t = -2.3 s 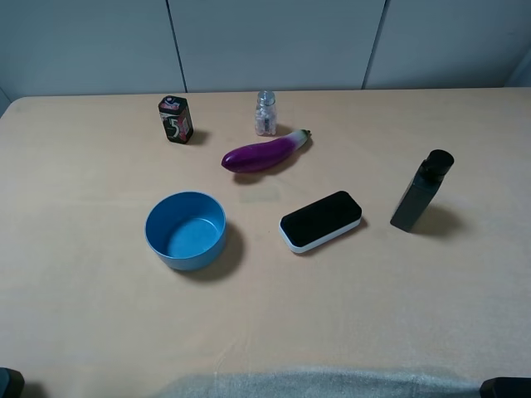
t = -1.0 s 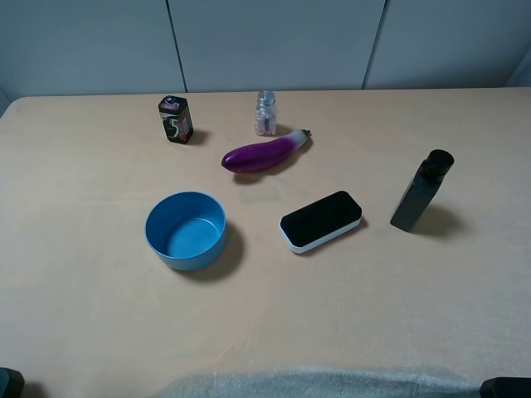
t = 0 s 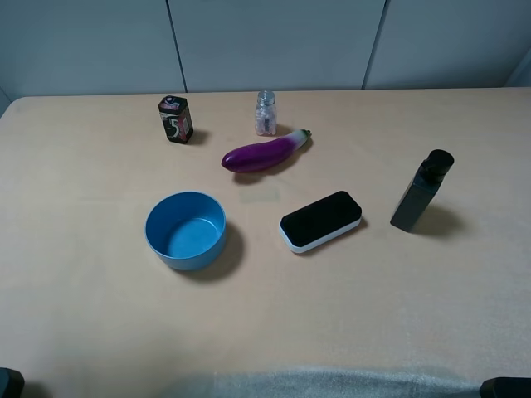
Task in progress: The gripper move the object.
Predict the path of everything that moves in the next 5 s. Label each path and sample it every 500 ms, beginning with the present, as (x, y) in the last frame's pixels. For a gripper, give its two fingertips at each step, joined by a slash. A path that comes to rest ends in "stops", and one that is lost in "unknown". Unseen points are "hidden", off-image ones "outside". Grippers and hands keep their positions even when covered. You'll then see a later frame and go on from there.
black robot gripper: outside outside outside (38, 29)/(92, 42) (101, 56)/(149, 69) (130, 83)/(174, 94) (150, 96)/(193, 107) (147, 99)/(189, 109) (147, 106)/(188, 116) (148, 114)/(188, 124) (152, 126)/(190, 135)

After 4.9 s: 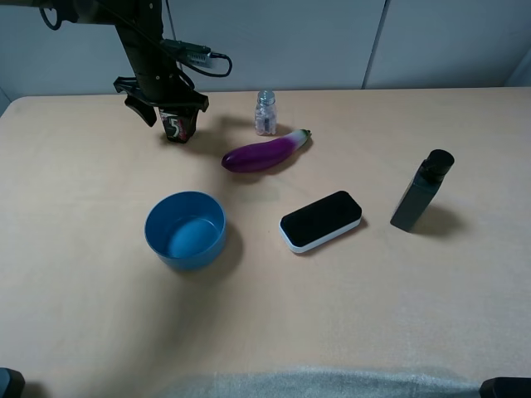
black 5 gum container: (176, 119) (175, 119) (175, 119) (174, 119) (171, 106) (168, 75) (177, 59) (195, 63) (219, 66) (249, 63) (282, 68)
black robot gripper: (152, 126)/(190, 135) (156, 126)/(189, 135) (160, 127)/(188, 134) (163, 127)/(187, 133) (160, 114)/(185, 121) (156, 84)/(184, 92) (165, 68)/(194, 77) (182, 71)/(212, 81) (206, 74)/(236, 84) (235, 71)/(266, 81) (267, 76)/(297, 86)

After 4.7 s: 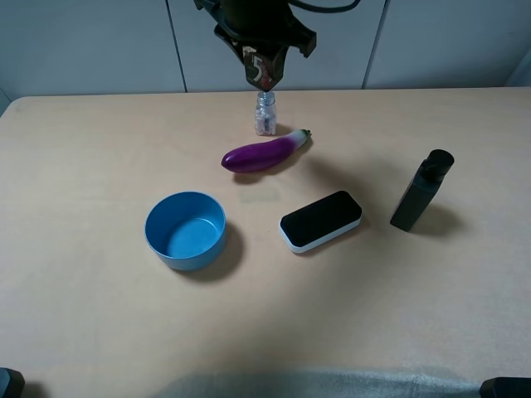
black 5 gum container: (262, 62) (298, 72) (327, 98) (320, 129) (318, 144) (318, 146) (317, 146) (314, 144) (311, 146) stops
black robot gripper: (248, 70)/(279, 80) (282, 80)/(312, 90) (310, 104)/(339, 114) (304, 136)/(330, 145) (302, 150)/(326, 159) (302, 152)/(327, 161) (301, 151)/(326, 160) (298, 149)/(324, 159) (295, 147)/(324, 160) (294, 146)/(325, 161) (296, 132)/(331, 149)

